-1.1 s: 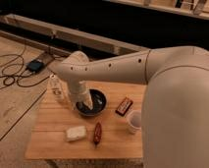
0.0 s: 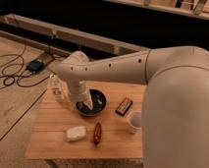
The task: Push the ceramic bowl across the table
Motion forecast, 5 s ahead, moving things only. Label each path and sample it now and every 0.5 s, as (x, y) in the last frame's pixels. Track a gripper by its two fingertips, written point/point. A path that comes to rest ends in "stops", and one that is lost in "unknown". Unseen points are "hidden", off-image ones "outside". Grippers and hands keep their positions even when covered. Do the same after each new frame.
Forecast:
dark ceramic bowl: (91, 103) (91, 103) (91, 103) (91, 103) (91, 103) (91, 103) (91, 103) (92, 102) (94, 102) (99, 99) (104, 96)
robot's right gripper: (72, 110)/(93, 108) (72, 110)/(93, 108) (72, 110)/(93, 108) (72, 110)/(93, 108) (78, 107)/(97, 105) (85, 104)/(102, 103) (87, 104)/(104, 102) (90, 101)/(105, 99) (91, 99)/(106, 97) (96, 95)/(110, 93) (100, 92)/(115, 91)

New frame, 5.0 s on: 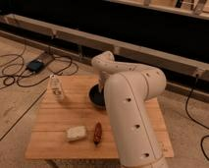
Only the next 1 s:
dark ceramic bowl: (104, 96) (108, 93) (111, 92)
robot's right gripper: (100, 92)/(115, 91) (103, 89)/(117, 88) (105, 86)/(119, 85)

